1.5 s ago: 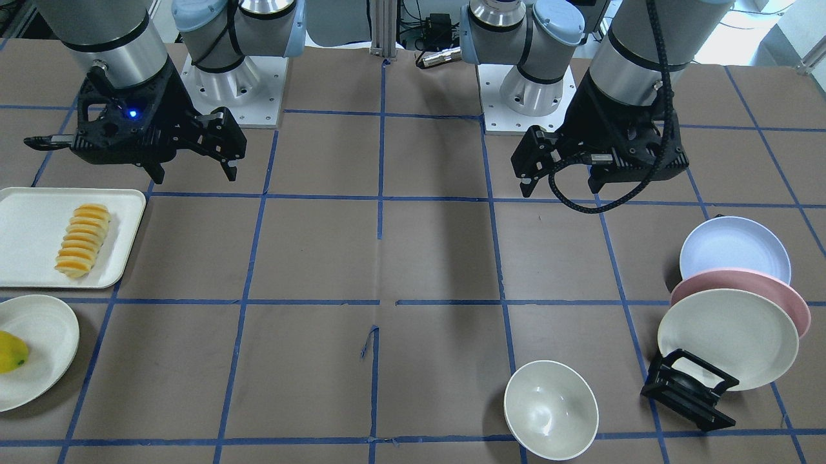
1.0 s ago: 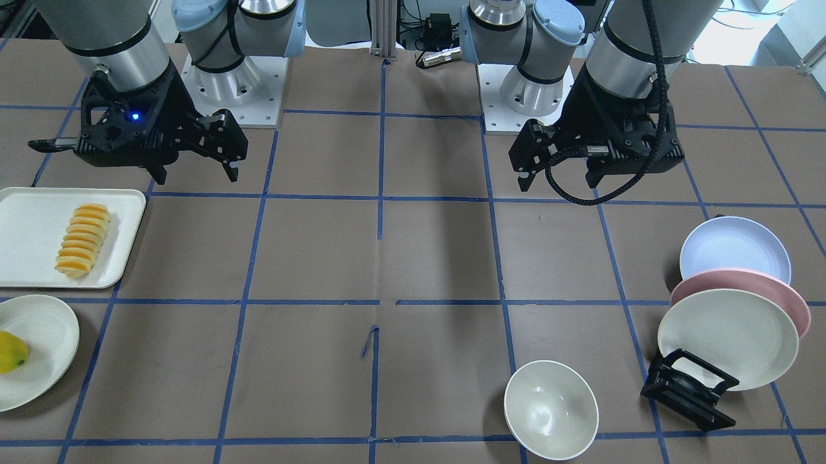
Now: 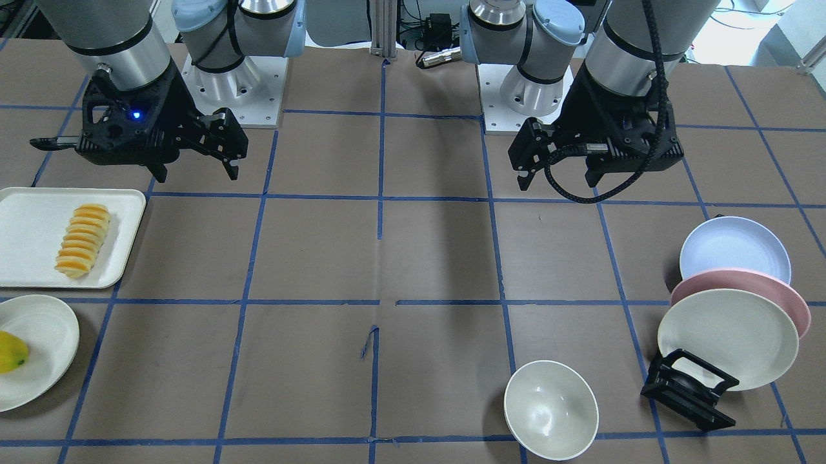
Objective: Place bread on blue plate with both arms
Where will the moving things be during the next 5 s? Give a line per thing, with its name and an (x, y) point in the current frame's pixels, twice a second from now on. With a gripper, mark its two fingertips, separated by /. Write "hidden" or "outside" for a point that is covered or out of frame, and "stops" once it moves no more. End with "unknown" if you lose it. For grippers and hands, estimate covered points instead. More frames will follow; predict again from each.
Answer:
robot's left gripper: (586, 183)/(524, 186) (586, 183)/(524, 185) (586, 182)/(524, 185) (586, 182)/(524, 185) (585, 183)/(524, 185) (585, 183)/(524, 186) (586, 183)/(524, 185) (586, 183)/(525, 186) (604, 182)/(543, 187) (680, 177)/(625, 193) (766, 167)/(729, 195)
robot's right gripper: (231, 174)/(166, 176) (232, 175)/(166, 177) (231, 175)/(166, 177) (231, 176)/(166, 177) (231, 176)/(166, 178) (230, 176)/(165, 178) (217, 180)/(150, 182) (138, 183)/(72, 181) (77, 194)/(17, 195) (84, 204)/(30, 207) (92, 210)/(41, 212)

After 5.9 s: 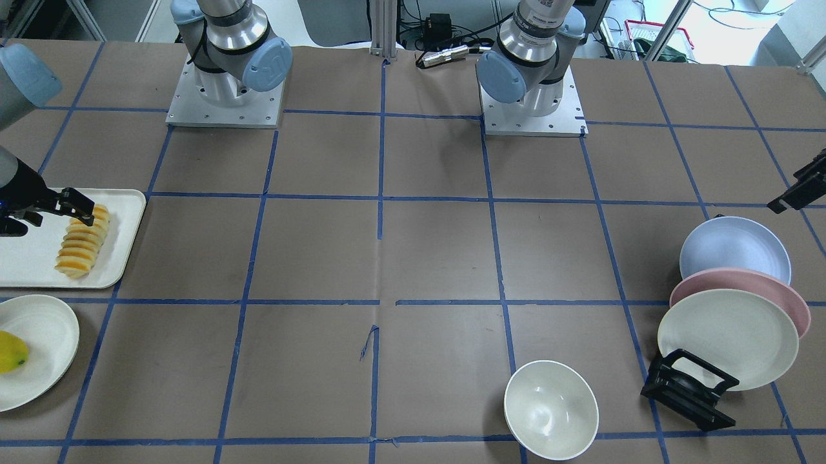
robot's left gripper: (796, 180)/(772, 208) (782, 193)/(757, 221) (782, 205)/(755, 233) (782, 210)/(757, 237) (779, 215)/(757, 240) (766, 226)/(764, 228) (778, 224)/(778, 224) (797, 198)/(797, 198) (787, 189)/(787, 189) (785, 212)/(779, 218) (781, 216)/(758, 238)
robot's right gripper: (90, 221)/(42, 221) (90, 222)/(43, 222) (90, 221)/(43, 221) (91, 221)/(44, 221) (91, 220)/(43, 220) (91, 221)/(43, 221) (91, 220)/(43, 220) (89, 220)/(41, 220) (90, 221)/(42, 220) (98, 223)/(51, 223) (111, 228)/(67, 229)

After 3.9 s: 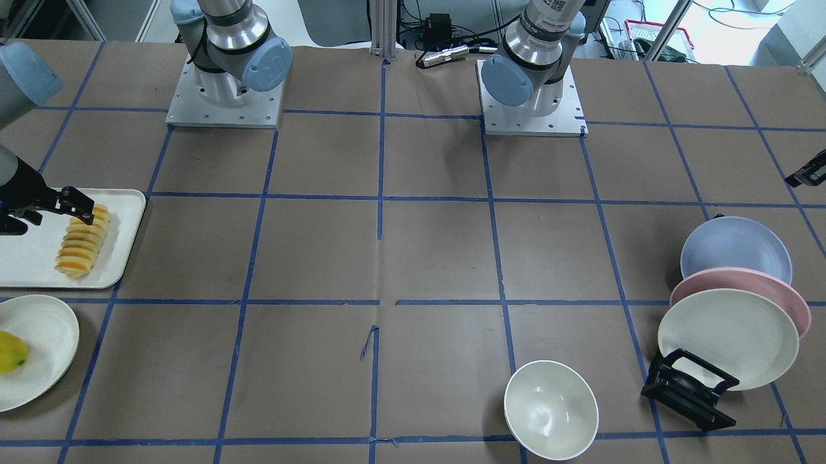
striped bread loaf: (81, 241) (81, 241) (81, 241) (81, 241) (82, 241) (72, 240) (60, 239) (47, 238) (30, 238) (15, 237) (49, 256)
blue plate: (736, 256) (736, 256) (736, 256) (736, 256) (736, 251) (732, 231) (728, 209) (707, 191) (520, 226) (416, 275) (381, 291)
robot's left gripper: (791, 184)/(791, 184) (783, 210)/(781, 213) (784, 214)/(762, 235) (766, 227)/(757, 236) (767, 230)/(767, 230) (787, 219)/(787, 219) (816, 169)/(816, 169) (758, 160)/(758, 160) (585, 210)/(585, 210) (466, 270)/(466, 270) (417, 292)/(417, 292)
robot's right gripper: (89, 220)/(41, 220) (94, 221)/(47, 222) (109, 228)/(65, 229) (112, 228)/(70, 229) (105, 231)/(80, 231) (96, 230)/(88, 231) (79, 228)/(71, 228) (64, 228)/(58, 228) (48, 227)/(42, 227) (27, 226)/(20, 226) (25, 235)/(18, 235)

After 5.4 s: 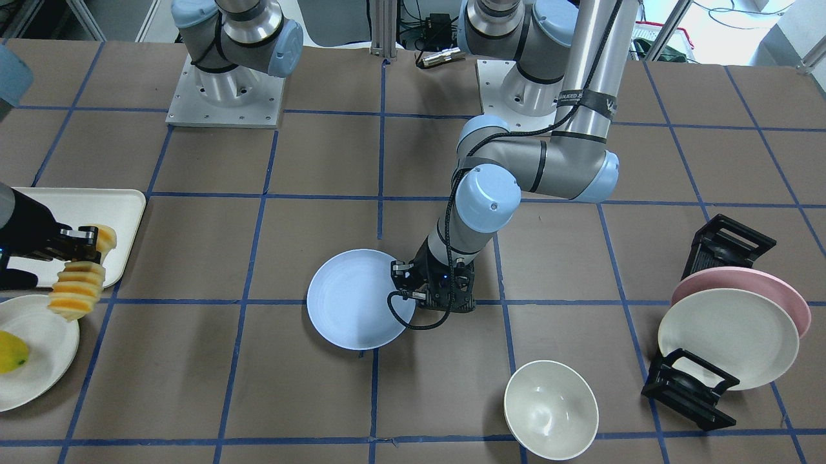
striped bread loaf: (81, 273) (188, 294) (294, 315) (327, 316) (340, 311) (353, 307) stops
robot's left gripper: (420, 297)/(408, 296) (471, 293)/(422, 284) (518, 194)/(458, 186) (562, 167)/(498, 163) (574, 165)/(510, 162) (576, 164)/(511, 161) (572, 167)/(507, 164) (571, 166)/(506, 162) (569, 169)/(504, 165) (575, 174)/(509, 171) (578, 169)/(512, 167)
robot's right gripper: (92, 257)/(85, 258) (188, 280)/(181, 282) (309, 296)/(303, 298) (365, 294)/(359, 295) (375, 283)/(365, 284) (384, 292)/(343, 295) (325, 285)/(268, 283) (258, 193)/(189, 193) (225, 173)/(153, 179) (226, 177)/(156, 180) (227, 180)/(158, 181)

